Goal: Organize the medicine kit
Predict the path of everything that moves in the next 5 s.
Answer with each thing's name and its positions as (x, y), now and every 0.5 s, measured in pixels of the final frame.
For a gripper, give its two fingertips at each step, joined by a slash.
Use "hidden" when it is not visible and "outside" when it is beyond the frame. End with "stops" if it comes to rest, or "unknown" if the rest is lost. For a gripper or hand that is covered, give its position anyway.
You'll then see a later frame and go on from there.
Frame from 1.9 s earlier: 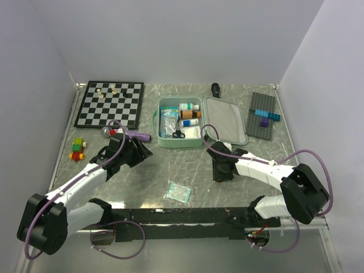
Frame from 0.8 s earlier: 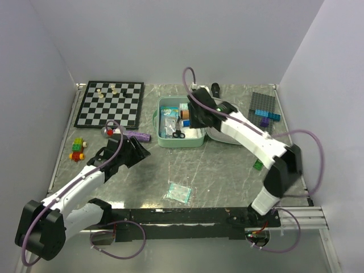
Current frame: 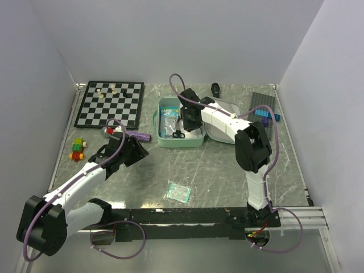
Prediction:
mint green medicine case: (201, 122) (201, 122) (201, 122) (201, 122) (201, 122) (201, 122) (199, 128) (196, 134) (192, 142) stops
small round red tin: (189, 130) (188, 133) (188, 134) (188, 134) (188, 134) (188, 134) (185, 141) (181, 148) (177, 155) stops
purple glitter microphone: (126, 135) (126, 135) (126, 135) (126, 135) (126, 135) (126, 135) (125, 136) (124, 138) (121, 142) stops
robot's left gripper: (138, 158)/(148, 153) (138, 158)/(148, 153) (141, 146)/(150, 141) (139, 151)/(149, 144) (145, 135)/(157, 129) (153, 138)/(161, 135) (154, 138)/(156, 138) (150, 148)/(152, 147) (145, 157)/(147, 156) stops
robot's right gripper: (187, 129)/(192, 129) (185, 125)/(194, 124) (197, 142)/(208, 142) (191, 136)/(205, 139) (197, 143)/(211, 145) (201, 154)/(214, 155) (198, 156)/(211, 156) (185, 181)/(196, 175) (187, 180)/(201, 173) (190, 178)/(205, 176) (196, 159)/(210, 161)

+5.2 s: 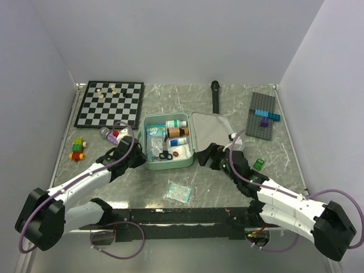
mint green medicine case: (189, 140) (185, 134) (178, 138) (181, 140) (183, 142) stops
small round red tin: (176, 154) (176, 155) (177, 160) (182, 161) (187, 162) (188, 163) hidden (188, 163) (188, 163) (188, 163) hidden
clear bag of bandages: (179, 193) (179, 193) (179, 193) (179, 193) (179, 193) (179, 193) hidden hidden hidden hidden (193, 183)
robot's left gripper: (144, 159)/(146, 158) (145, 159)/(147, 158) (143, 161)/(148, 159) (147, 164)/(160, 164) (150, 165)/(168, 166) (169, 170)/(183, 177) (182, 183)/(192, 191) (184, 188)/(194, 198) (188, 193)/(194, 199) (188, 196)/(188, 196) (189, 182)/(189, 182)
robot's right gripper: (197, 153)/(211, 155) (197, 134)/(214, 133) (193, 120)/(210, 118) (197, 125)/(214, 125) (200, 125)/(218, 125) stops

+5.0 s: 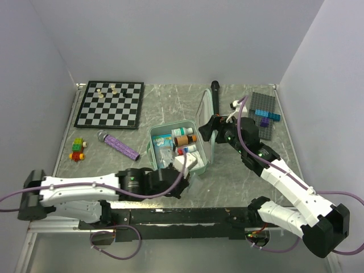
clear bag of bandages: (194, 184) (185, 168) (171, 162) (171, 162) (171, 162) (171, 162) (172, 162) (175, 162) (174, 161) (174, 145) (185, 112)
robot's left gripper: (189, 183)/(189, 183) (182, 166)/(182, 166) (179, 122)/(179, 122) (162, 132)/(179, 132) (160, 147)/(177, 147) (158, 156)/(174, 155) (160, 157)/(173, 156) (165, 158)/(168, 158) (168, 155)/(168, 155) (170, 142)/(170, 142) (179, 110)/(179, 110)
robot's right gripper: (200, 128)/(217, 127) (204, 129)/(221, 129) (205, 134)/(221, 132) (204, 134)/(221, 133) (203, 135)/(219, 133) (202, 135)/(218, 133) (202, 135)/(218, 133) (202, 135)/(217, 133) (202, 135)/(218, 133) (203, 136)/(218, 134) (206, 139)/(220, 138)

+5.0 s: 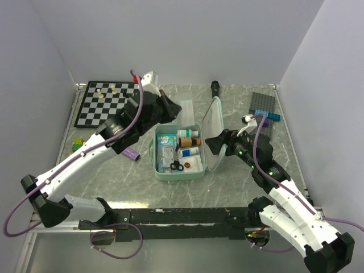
mint green medicine case: (188, 145) (189, 146) (189, 146) (189, 146) (189, 146) (189, 146) (190, 146) (182, 146) (179, 150) stops
clear bag of bandages: (185, 110) (201, 109) (207, 109) (213, 116) (214, 125) (214, 128) hidden hidden hidden hidden hidden
robot's left gripper: (181, 107)/(181, 107) (198, 104)/(198, 104) (203, 104)/(203, 104) (210, 111)/(210, 111) (218, 118)/(218, 118) (214, 122)/(221, 121) (187, 112)/(203, 110) (125, 132)/(140, 126) (130, 120)/(145, 113) (145, 150)/(154, 147) (169, 176)/(175, 179)
robot's right gripper: (206, 140)/(221, 138) (207, 143)/(222, 140) (206, 144)/(220, 140) (205, 144)/(219, 140) (205, 143)/(219, 140) (205, 143)/(219, 139) (206, 142)/(220, 139) (190, 140)/(204, 135) (196, 146)/(212, 139) (199, 130)/(214, 133) (184, 105)/(196, 109)

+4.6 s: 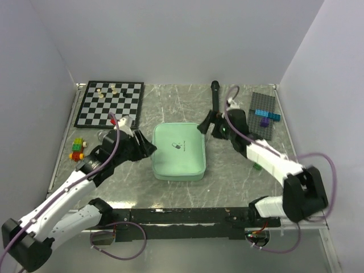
mint green medicine case: (179, 151) (179, 150) (179, 148) (180, 147) (182, 142) (183, 141) (179, 140) (172, 136) stops
robot's left gripper: (147, 150)/(156, 148) (170, 178)/(174, 180) (172, 189)/(174, 190) (155, 170)/(158, 170) (152, 145)/(155, 145) (135, 128)/(144, 125) (141, 139)/(150, 135) (140, 135)/(149, 131) (143, 129)/(152, 124) (154, 131)/(161, 128) (155, 130)/(161, 127)
robot's right gripper: (198, 127)/(213, 131) (183, 104)/(195, 109) (179, 114)/(189, 118) (186, 127)/(196, 130) (195, 144)/(208, 146) (198, 148)/(213, 149) (195, 152)/(209, 154) (184, 146)/(198, 147) (180, 158)/(198, 156) (190, 160)/(206, 159) (194, 159)/(208, 157)

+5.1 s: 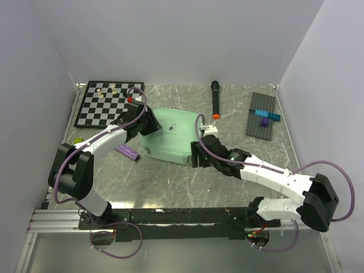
mint green medicine case: (171, 136) (171, 136) (171, 136) (172, 135) (173, 135) (172, 136) (172, 138) (174, 137) (183, 134) (189, 135) (195, 133)
robot's left gripper: (155, 130)/(161, 127) (156, 130)/(162, 127) (156, 130)/(162, 128) (156, 130)/(162, 128) (156, 130)/(163, 128) (156, 131)/(163, 128) (149, 132)/(158, 127) (150, 153)/(161, 146) (158, 138)/(158, 137) (162, 133)/(162, 133) (156, 133)/(156, 133)
robot's right gripper: (192, 159)/(206, 157) (186, 157)/(195, 155) (199, 160)/(211, 158) (188, 162)/(198, 158) (199, 155)/(199, 155) (195, 158)/(195, 158) (181, 164)/(181, 164) (179, 165)/(179, 165) (183, 166)/(183, 166) (194, 163)/(194, 163) (218, 153)/(218, 153)

